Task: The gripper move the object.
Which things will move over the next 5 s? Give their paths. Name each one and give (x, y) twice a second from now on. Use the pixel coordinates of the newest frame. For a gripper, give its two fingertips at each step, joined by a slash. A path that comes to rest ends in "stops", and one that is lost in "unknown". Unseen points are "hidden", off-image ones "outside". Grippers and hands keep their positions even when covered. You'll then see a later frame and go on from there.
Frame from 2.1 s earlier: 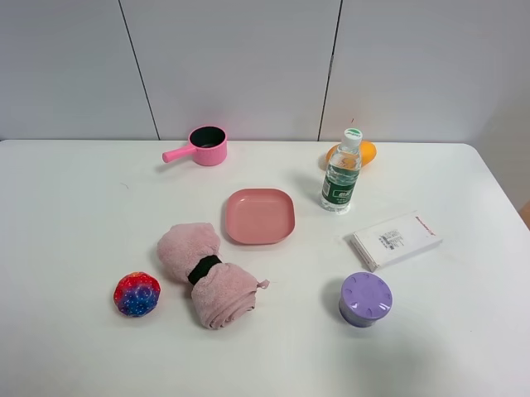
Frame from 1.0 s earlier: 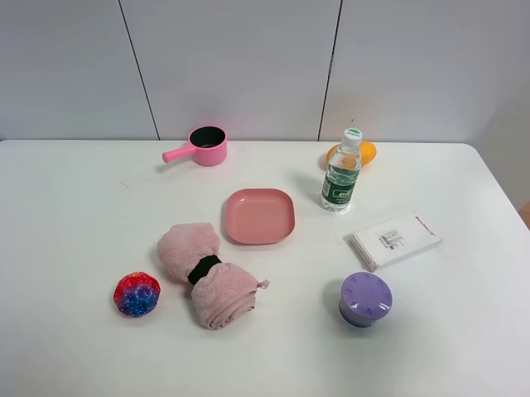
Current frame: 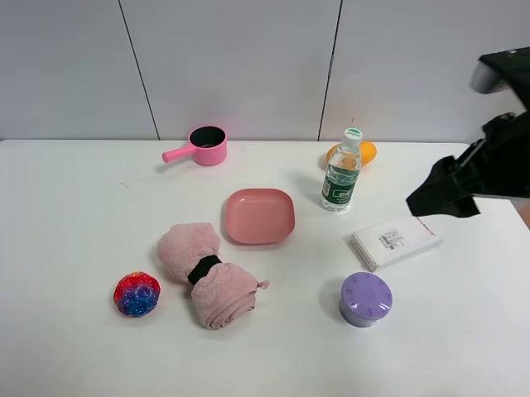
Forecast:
purple lidded round container: (365, 299) (365, 299) (365, 299) (365, 299) (365, 299) (365, 299) (365, 299) (365, 299) (370, 296) (364, 237) (299, 169)
black robot gripper: (412, 214)/(407, 200) (371, 243)/(364, 231) (348, 265)/(341, 253) (354, 298)/(339, 280) (352, 300)/(336, 281) (368, 317)/(352, 295) (345, 310)/(340, 289) (345, 320)/(348, 287) (351, 318)/(355, 285) (343, 257)/(348, 225) (277, 185)/(282, 156)

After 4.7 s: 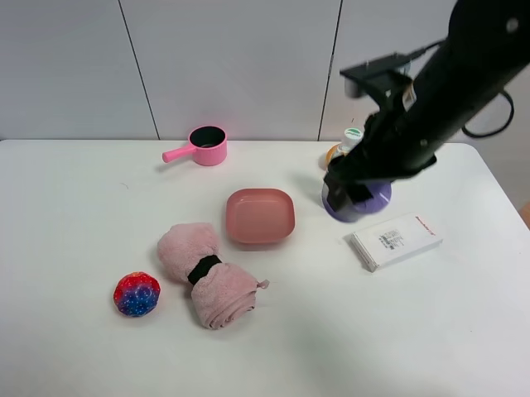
purple lidded round container: (357, 191) (266, 157) (209, 144) (201, 161) (193, 179) (190, 192) (190, 197) (189, 199) stops
black robot gripper: (335, 209)/(340, 179) (245, 172)/(249, 143) (189, 157)/(193, 130) (183, 175)/(186, 150) (178, 192)/(179, 170) (176, 206)/(178, 184) (177, 212)/(179, 189) (173, 208)/(170, 187) (164, 126)/(155, 106) outside outside

